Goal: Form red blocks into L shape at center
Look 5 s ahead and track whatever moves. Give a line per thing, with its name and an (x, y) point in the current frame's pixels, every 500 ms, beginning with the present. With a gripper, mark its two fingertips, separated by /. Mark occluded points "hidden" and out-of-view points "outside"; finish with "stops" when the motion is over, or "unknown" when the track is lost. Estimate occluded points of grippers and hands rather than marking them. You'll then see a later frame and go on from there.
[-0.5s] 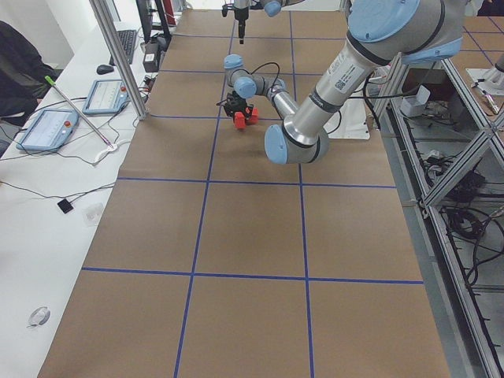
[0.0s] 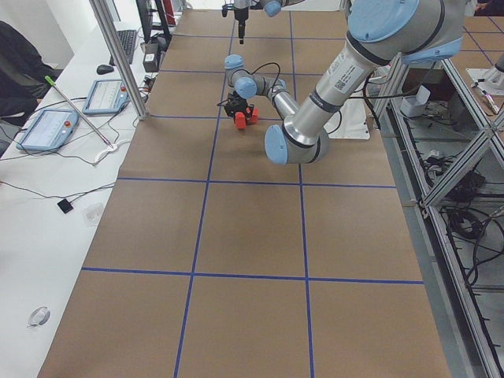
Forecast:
robot's left gripper: (246, 123)/(236, 123) (247, 123)/(237, 123) (247, 123)/(237, 123) (250, 122)/(233, 121) (250, 121)/(233, 120) (255, 120)/(238, 119) (273, 139)/(257, 131) (268, 168)/(260, 153) (254, 203)/(254, 182) (242, 227)/(244, 204) (241, 228)/(243, 205)
robot's right gripper: (242, 45)/(244, 38) (242, 45)/(244, 38) (242, 45)/(244, 38) (242, 45)/(244, 38) (242, 45)/(244, 38) (242, 45)/(244, 38) (242, 45)/(244, 37) (243, 45)/(244, 37) (242, 38)/(243, 30) (241, 21)/(241, 14) (240, 13)/(239, 7)

